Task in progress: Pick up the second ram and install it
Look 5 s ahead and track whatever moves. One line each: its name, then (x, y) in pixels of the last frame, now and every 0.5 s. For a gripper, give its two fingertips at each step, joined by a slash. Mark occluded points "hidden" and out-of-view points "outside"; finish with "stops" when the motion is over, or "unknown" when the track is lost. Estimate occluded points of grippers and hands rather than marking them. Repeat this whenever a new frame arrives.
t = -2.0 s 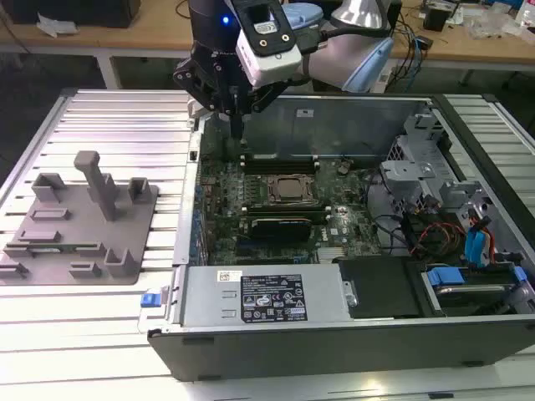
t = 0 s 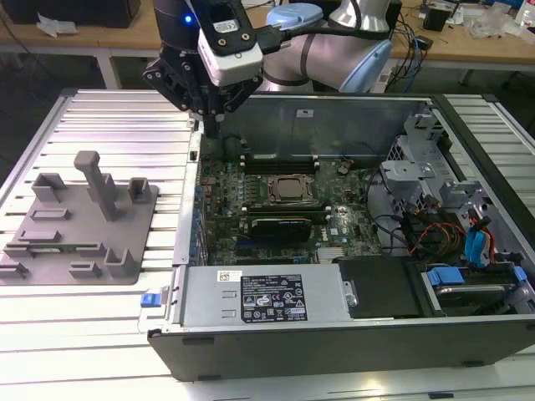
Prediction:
gripper: (214, 149)/(214, 149) (207, 149)/(207, 149) (199, 150)/(199, 150) (192, 150)/(192, 150) (180, 150)/(180, 150) (168, 150)/(168, 150) (155, 150)/(155, 150) (146, 150)/(146, 150) (135, 150)/(135, 150) (123, 150)/(123, 150) (111, 150)/(111, 150)

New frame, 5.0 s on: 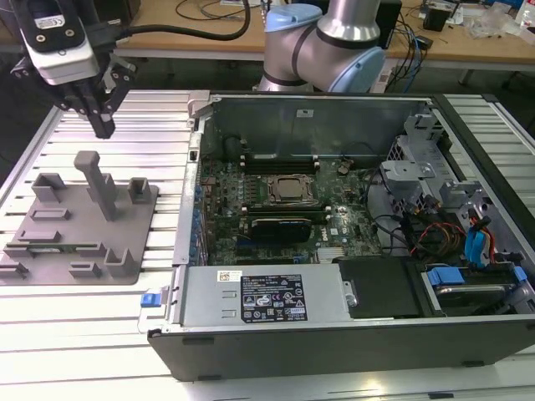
gripper: (111, 150)/(111, 150) (100, 150)/(100, 150) (89, 150)/(89, 150) (74, 151)/(74, 151) (62, 151)/(62, 151) (47, 151)/(47, 151) (37, 152)/(37, 152) (33, 156)/(33, 156) (31, 164)/(31, 164) (32, 174)/(32, 174) (30, 180)/(30, 180)

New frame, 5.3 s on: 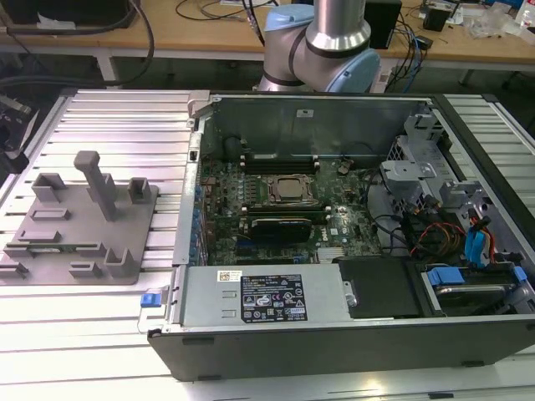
gripper: (29, 185)/(29, 185) (29, 189)/(29, 189) (27, 196)/(27, 196) (27, 200)/(27, 200) (27, 200)/(27, 200) (27, 200)/(27, 200) (27, 200)/(27, 200) (26, 200)/(26, 200) stops

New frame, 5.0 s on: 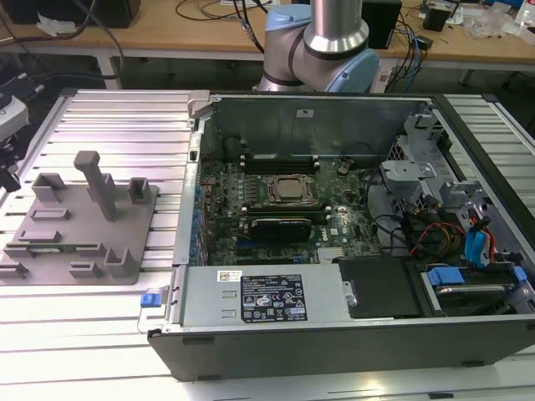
gripper: (23, 201)/(23, 201) (22, 201)/(22, 201) (21, 201)/(21, 201) (20, 202)/(20, 202) (19, 203)/(19, 203) (20, 205)/(20, 205) (21, 207)/(21, 207) (21, 208)/(21, 208) (24, 212)/(24, 212) (27, 219)/(27, 219) (30, 222)/(30, 222)

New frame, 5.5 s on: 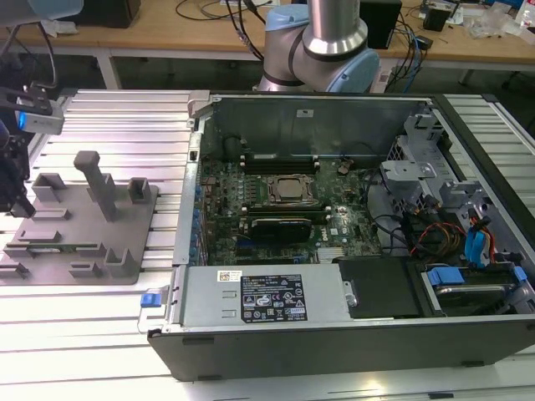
gripper: (32, 225)/(32, 225) (35, 229)/(35, 229) (39, 234)/(39, 234) (41, 240)/(41, 240) (42, 242)/(42, 242) (43, 246)/(43, 246) (44, 247)/(44, 247) (45, 244)/(43, 250) (47, 243)/(43, 253) (48, 247)/(45, 257) (49, 250)/(46, 260)

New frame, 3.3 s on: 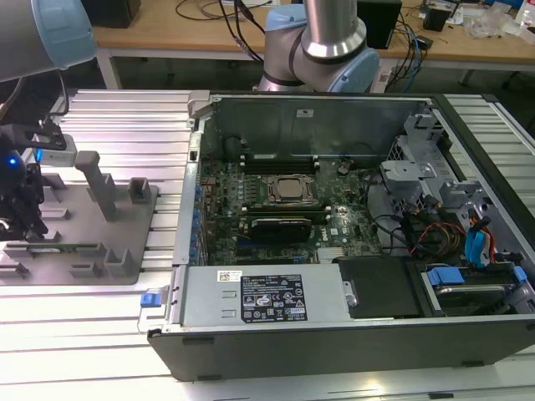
gripper: (44, 247)/(44, 247) (46, 242)/(42, 252) (48, 245)/(44, 255) (49, 249)/(46, 259) (50, 251)/(47, 261) (50, 251)/(47, 261) (49, 254)/(48, 259) stops

